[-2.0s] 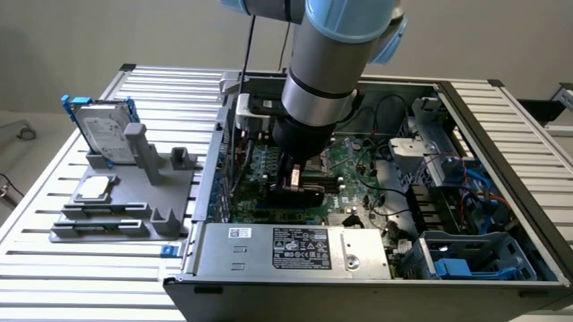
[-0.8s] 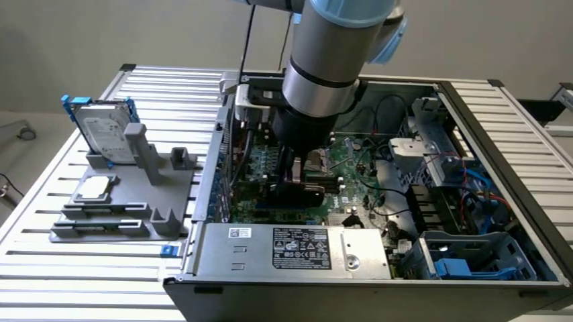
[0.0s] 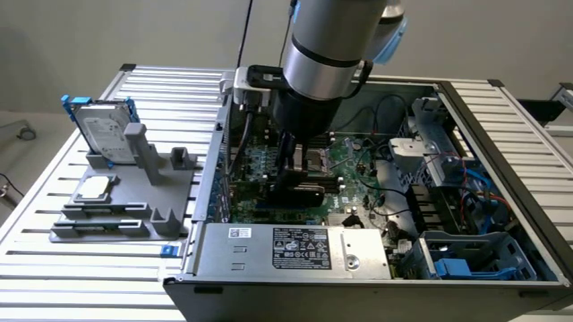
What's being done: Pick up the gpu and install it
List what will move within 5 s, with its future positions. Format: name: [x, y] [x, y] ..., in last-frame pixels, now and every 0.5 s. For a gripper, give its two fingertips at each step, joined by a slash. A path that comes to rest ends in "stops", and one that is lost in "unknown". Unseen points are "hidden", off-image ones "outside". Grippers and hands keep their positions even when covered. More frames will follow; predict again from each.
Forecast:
gripper: [280, 165]/[281, 187] [280, 168]/[281, 184] [280, 174]/[280, 178] stops

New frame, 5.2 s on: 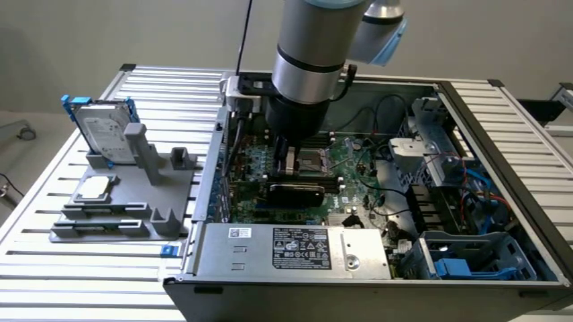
gripper: [278, 178]/[278, 178] [278, 178]/[278, 179] [278, 179]/[278, 179] [278, 180]/[278, 180] [278, 180]/[278, 181] [277, 181]/[277, 182] [277, 183]/[277, 183] [277, 183]/[277, 184] [277, 178]/[277, 178] [274, 174]/[275, 174] [268, 172]/[268, 172]

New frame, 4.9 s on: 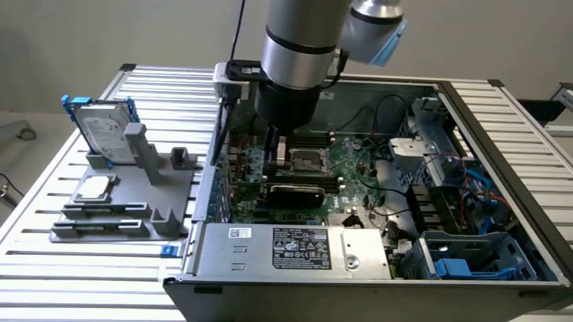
gripper: [269, 172]/[269, 173] [262, 171]/[262, 171] [254, 170]/[254, 170] [247, 170]/[247, 170] [239, 171]/[239, 171] stops

